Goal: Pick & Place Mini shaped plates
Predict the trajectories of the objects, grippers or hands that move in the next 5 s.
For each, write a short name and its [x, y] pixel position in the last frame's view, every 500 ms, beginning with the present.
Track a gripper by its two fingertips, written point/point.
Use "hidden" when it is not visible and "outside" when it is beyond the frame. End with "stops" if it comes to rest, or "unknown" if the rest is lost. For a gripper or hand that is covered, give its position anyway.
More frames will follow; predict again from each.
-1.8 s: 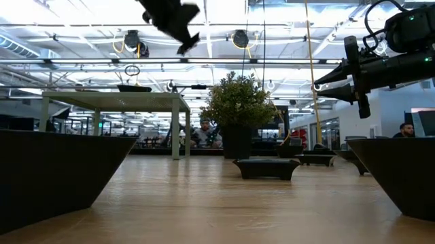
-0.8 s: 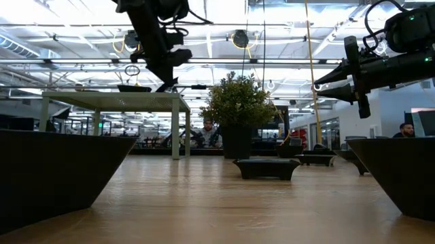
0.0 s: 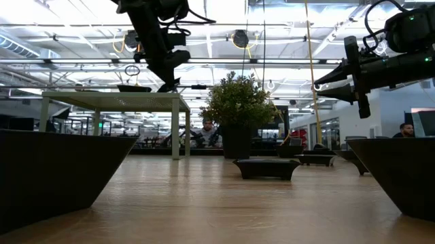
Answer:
robot's left gripper: [174, 86]/[174, 86] [171, 89]/[171, 89] [169, 90]/[172, 90] [173, 86]/[176, 87] [187, 68]/[193, 66] [160, 79]/[167, 74] [46, 53]/[53, 44] outside outside outside outside

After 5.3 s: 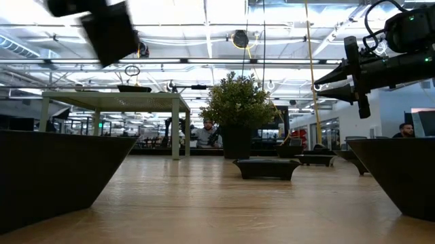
square black plate: [111, 34] [177, 45] [175, 58] [173, 71] [171, 85] [164, 86] [163, 87] [163, 89] [163, 93] stops
robot's left gripper: [117, 20]/[117, 19] [182, 37]/[182, 36] [187, 47]/[188, 47] [177, 85]/[177, 85] [175, 82]/[175, 82] [167, 85]/[167, 85] [167, 85]/[167, 85] [166, 85]/[168, 85] [173, 78]/[179, 78] [115, 77]/[118, 76] [17, 90]/[27, 92]

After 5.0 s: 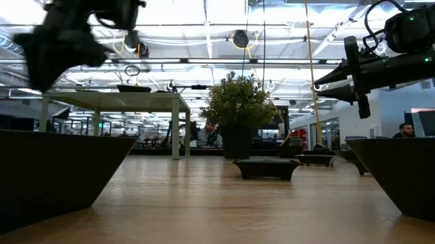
robot's left gripper: [17, 90]/[27, 92] outside outside outside [72, 158]/[83, 154] [99, 138]/[105, 131] [98, 155]/[104, 151] [94, 165]/[97, 163] [108, 146]/[109, 146] [105, 145]/[121, 134] [97, 160]/[110, 154]

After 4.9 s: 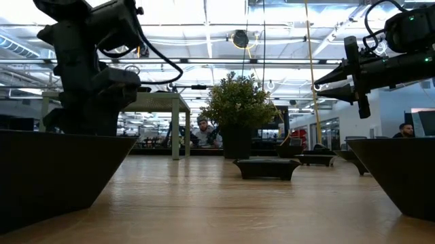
rounded black plate: hidden hidden hidden hidden hidden hidden [102, 102] [122, 65] [111, 68] [103, 76] [106, 76]
robot's left gripper: [97, 159]/[113, 151] [93, 143]/[100, 144] [92, 142]/[109, 139] [81, 159]/[95, 161] [83, 159]/[83, 159] [90, 138]/[90, 138] [99, 93]/[99, 93] [124, 58]/[124, 58] [117, 68]/[118, 68] [111, 77]/[111, 77] [105, 76]/[105, 76]

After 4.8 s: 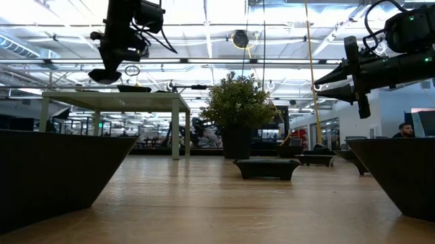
rounded black plate: [105, 77] [108, 76] [92, 81] [94, 82] [96, 82] [97, 83] [97, 85] [96, 87] [93, 92] stops
robot's left gripper: [109, 77]/[109, 77] [104, 76]/[104, 76] [86, 80]/[85, 80] [88, 81]/[88, 81] [89, 81]/[89, 81] [88, 80]/[88, 80] [89, 81]/[88, 81] [97, 79]/[89, 81] [112, 66]/[104, 70] [152, 49]/[158, 46] [157, 45]/[161, 36]

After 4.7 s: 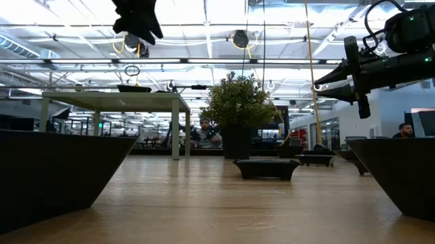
deep angular black dish: [44, 175] [44, 175] [44, 175] [44, 175] [85, 129] [125, 84] [165, 39] [157, 52] [149, 64] [141, 77] [136, 84]
robot's left gripper: [158, 44]/[163, 38] [152, 42]/[153, 29] [95, 75]/[68, 64] [104, 105]/[56, 89] [111, 172]/[61, 169] [76, 148]/[74, 147] [182, 38]/[182, 37] [170, 48]/[170, 48] [150, 70]/[151, 70] [130, 74]/[131, 74] [125, 73]/[126, 73]

